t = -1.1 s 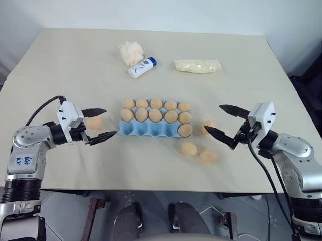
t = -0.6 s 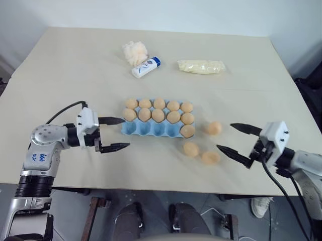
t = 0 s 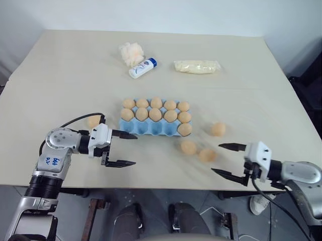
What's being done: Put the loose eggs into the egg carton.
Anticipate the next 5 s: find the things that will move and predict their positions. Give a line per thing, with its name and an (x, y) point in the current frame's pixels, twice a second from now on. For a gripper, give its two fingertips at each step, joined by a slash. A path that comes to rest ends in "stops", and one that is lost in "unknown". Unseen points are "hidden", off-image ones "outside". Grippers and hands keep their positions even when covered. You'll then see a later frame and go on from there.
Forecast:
brown egg: (207, 155) (209, 156) (187, 131) (173, 123) (171, 125) (170, 125) (169, 124) (167, 124) (167, 124) (168, 125) (170, 125)
brown egg: (218, 130) (217, 129) hidden hidden (213, 128) (211, 126) (211, 125) (200, 123) (159, 112) (153, 126) (155, 126)
left gripper: (138, 138)/(136, 163) (130, 134)/(131, 159) (125, 134)/(128, 157) (125, 131)/(130, 154) (135, 127)/(140, 151) (139, 125)/(144, 149) (140, 125)/(144, 148) (130, 123)/(137, 147) (115, 121)/(124, 143) (121, 122)/(129, 144) (142, 123)/(147, 146)
right gripper: (218, 145)/(211, 169) (202, 148)/(199, 161) (182, 123)/(177, 136) (185, 116)/(176, 129) (219, 117)/(204, 134) (228, 118)/(212, 134) (215, 115)/(202, 129) (202, 118)/(190, 128) (163, 104)/(152, 119) (172, 112)/(163, 131) (228, 128)/(216, 146)

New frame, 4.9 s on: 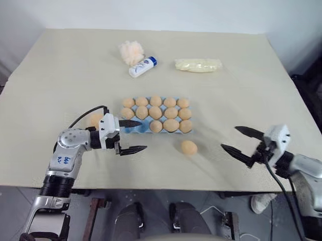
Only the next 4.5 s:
brown egg: (171, 125) (166, 124) (169, 125) (164, 125) (166, 125) stops
brown egg: (156, 127) (151, 126) (154, 126) (149, 126) (151, 126) stops
brown egg: (189, 148) (185, 146) (186, 149) (162, 126) (148, 126) (136, 127) stops
brown egg: (96, 120) (90, 122) (91, 122) (88, 123) (89, 123) (89, 123) (92, 122) (90, 122) (101, 123) (120, 123)
left gripper: (142, 124)/(147, 147) (142, 123)/(146, 146) (128, 126)/(134, 149) (111, 126)/(120, 147) (106, 127)/(117, 147) (99, 129)/(112, 148) (62, 140)/(84, 151) (77, 114)/(99, 123) (100, 111)/(116, 119) (124, 114)/(132, 122)
right gripper: (234, 127)/(221, 145) (204, 132)/(196, 153) (177, 141)/(172, 155) (153, 118)/(148, 131) (159, 114)/(154, 133) (180, 121)/(173, 144) (187, 126)/(180, 149) (186, 129)/(179, 152) (185, 128)/(178, 151) (185, 126)/(177, 149)

